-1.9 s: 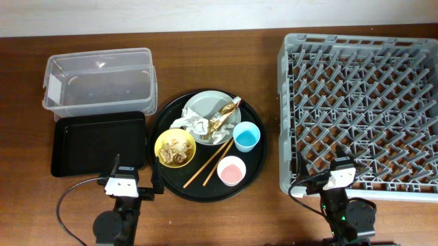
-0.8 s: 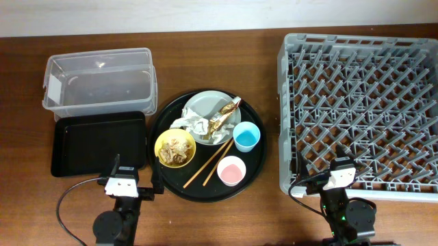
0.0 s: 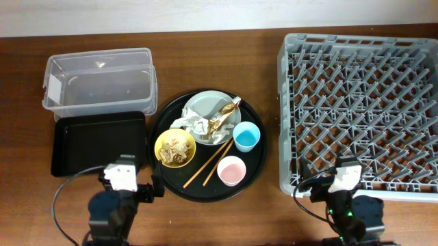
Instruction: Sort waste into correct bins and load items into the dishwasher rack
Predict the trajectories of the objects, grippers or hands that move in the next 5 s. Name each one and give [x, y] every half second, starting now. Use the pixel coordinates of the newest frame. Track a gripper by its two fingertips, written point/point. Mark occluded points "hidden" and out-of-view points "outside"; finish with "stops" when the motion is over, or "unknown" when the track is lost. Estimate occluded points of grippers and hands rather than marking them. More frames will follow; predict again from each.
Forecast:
large crumpled white napkin: [190, 122] [190, 122] [190, 122] [190, 122] [194, 124] hidden hidden hidden [130, 92] hidden hidden
gold wrapper: [222, 118] [222, 118] [222, 118] [222, 118] [219, 117] [217, 116] [204, 111] [206, 109] [205, 104] [154, 64] [140, 75]
robot's left gripper: [124, 159]/[160, 161] [120, 146]/[157, 145] [133, 115]/[170, 118] [185, 121]/[207, 129] [191, 130]/[198, 133] [186, 107]/[186, 107] [120, 74]/[135, 74] [178, 96]/[196, 102] [199, 120]/[199, 120] [170, 87]/[170, 87] [119, 77]/[135, 77]

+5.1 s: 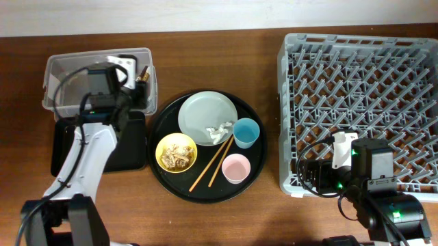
small crumpled white napkin: [219, 132] [219, 132] [218, 128] hidden hidden hidden hidden [102, 96] stops
yellow bowl: [177, 153] [177, 153] [177, 153] [177, 153] [177, 153] [177, 153] [177, 153] [177, 153] [177, 155] [173, 154] [148, 146]
robot's left gripper: [135, 85]/[150, 86] [205, 123]/[221, 130] [213, 133]/[214, 134] [204, 111]/[204, 111] [125, 75]/[125, 75] [115, 89]/[134, 89] [181, 135]/[210, 143] [192, 160]/[208, 166] [194, 168]/[201, 171] [197, 164]/[197, 164] [164, 140]/[164, 140]

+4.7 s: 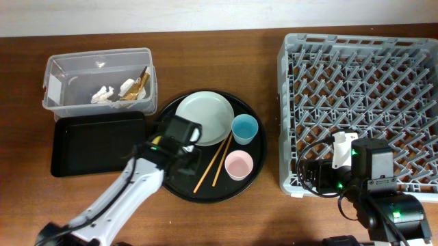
yellow bowl: [165, 151] [134, 141] [121, 134] [118, 127] [115, 121] [112, 119] [110, 117] [152, 117] [165, 144] [176, 154] [177, 155]
food scraps: hidden [120, 146] [117, 146] [112, 147] [108, 148] stops
pink cup: [239, 165] [239, 165] [239, 165] [239, 165] [239, 165] [239, 165] [239, 165] [239, 165] [239, 165] [239, 165] [236, 152]
robot's left gripper: [188, 157]/[188, 157] [141, 132]/[141, 132] [129, 122]/[129, 122] [115, 121]/[115, 121] [112, 117]/[112, 117] [108, 113]/[108, 113] [107, 113]/[107, 113] [150, 111]/[150, 111] [183, 145]/[183, 145] [183, 153]/[193, 154] [213, 146]/[227, 153]

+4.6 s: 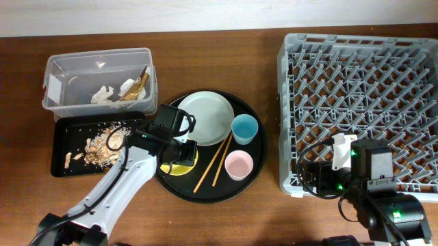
pink cup: [239, 165] [235, 150] [232, 135] [229, 120] [243, 133] [249, 136] [249, 135] [248, 133] [326, 128] [404, 123] [398, 156]
robot's left gripper: [185, 153]/[195, 154] [216, 149]/[231, 156] [226, 164]/[226, 164] [214, 117]/[214, 117] [237, 134]/[237, 134] [238, 131]/[238, 131] [238, 131]/[238, 131] [234, 129]/[239, 130] [178, 133]/[195, 131] [163, 135]/[183, 133] [163, 135]/[183, 133]
robot's right gripper: [301, 167]/[337, 165] [301, 167]/[337, 165] [301, 167]/[337, 165] [278, 147]/[307, 140] [253, 152]/[257, 133] [255, 155]/[254, 136] [255, 152]/[254, 136] [254, 148]/[255, 135] [285, 134]/[298, 132] [393, 134]/[412, 146] [390, 141]/[413, 162]

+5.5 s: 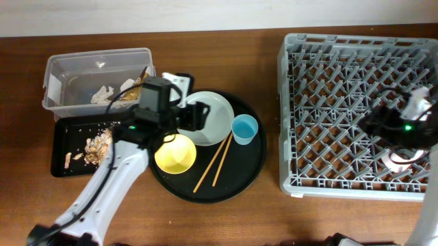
blue cup: [244, 129] [239, 130] [233, 121] [231, 119] [231, 123] [231, 125] [231, 128] [243, 126] [286, 124] [338, 131] [380, 136]
robot's left gripper: [187, 105]/[209, 108] [226, 118]/[242, 123] [232, 129]/[232, 129] [224, 114]/[224, 114] [228, 122]/[228, 122] [231, 126]/[231, 126] [231, 127]/[231, 127] [230, 122]/[232, 122] [194, 136]/[208, 133] [178, 128]/[195, 127] [174, 130]/[192, 129]
robot's right gripper: [358, 123]/[382, 140] [331, 126]/[359, 136] [332, 126]/[364, 138] [291, 127]/[314, 126] [242, 141]/[253, 122] [237, 142]/[245, 122] [238, 139]/[244, 125] [243, 141]/[250, 130] [323, 108]/[342, 110] [387, 124]/[405, 135] [367, 115]/[395, 135]

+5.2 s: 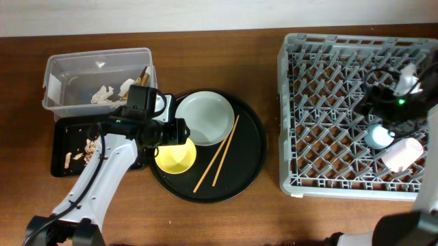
yellow bowl: [175, 154] [175, 154] [175, 154] [175, 154] [176, 158] [252, 94] hidden hidden hidden hidden hidden
robot's left gripper: [170, 134]/[189, 133] [156, 142]/[177, 140] [121, 157]/[146, 147] [118, 158]/[143, 147] [117, 158]/[143, 147] [118, 158]/[144, 147] [118, 158]/[144, 147] [118, 156]/[144, 145] [118, 155]/[143, 144] stops
robot's right gripper: [351, 110]/[379, 124] [260, 105]/[287, 101] [198, 145]/[221, 138] [191, 158]/[200, 156] [196, 156]/[196, 156] [261, 96]/[262, 96] [435, 73]/[435, 73] outside [423, 98]/[423, 99] [388, 91]/[409, 98] [254, 121]/[272, 121]

